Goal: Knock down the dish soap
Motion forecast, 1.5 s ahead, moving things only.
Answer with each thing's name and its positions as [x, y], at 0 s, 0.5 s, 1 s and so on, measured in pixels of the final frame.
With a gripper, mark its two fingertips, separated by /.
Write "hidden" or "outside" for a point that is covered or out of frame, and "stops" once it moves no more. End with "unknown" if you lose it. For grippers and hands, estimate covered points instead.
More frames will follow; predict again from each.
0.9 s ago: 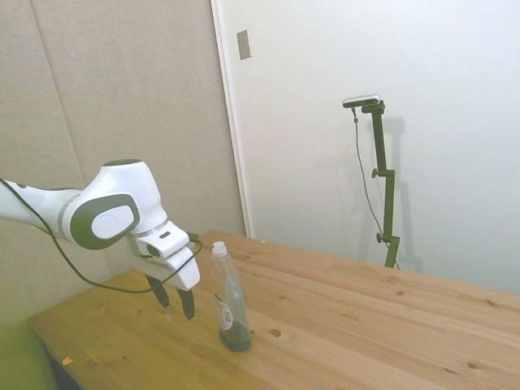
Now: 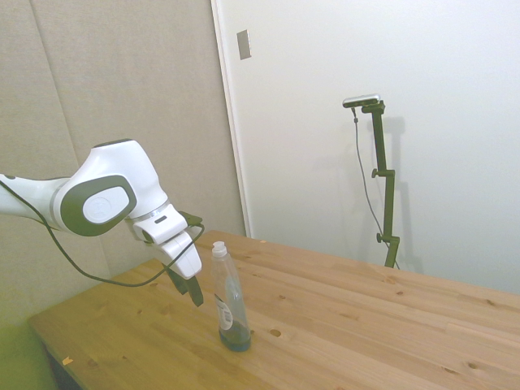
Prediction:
clear dish soap bottle: [231, 301] [231, 300] [241, 300] [275, 305]
gripper: [198, 299]/[184, 288] [201, 302]/[194, 296] [228, 282]/[226, 281] [280, 264]/[279, 263]

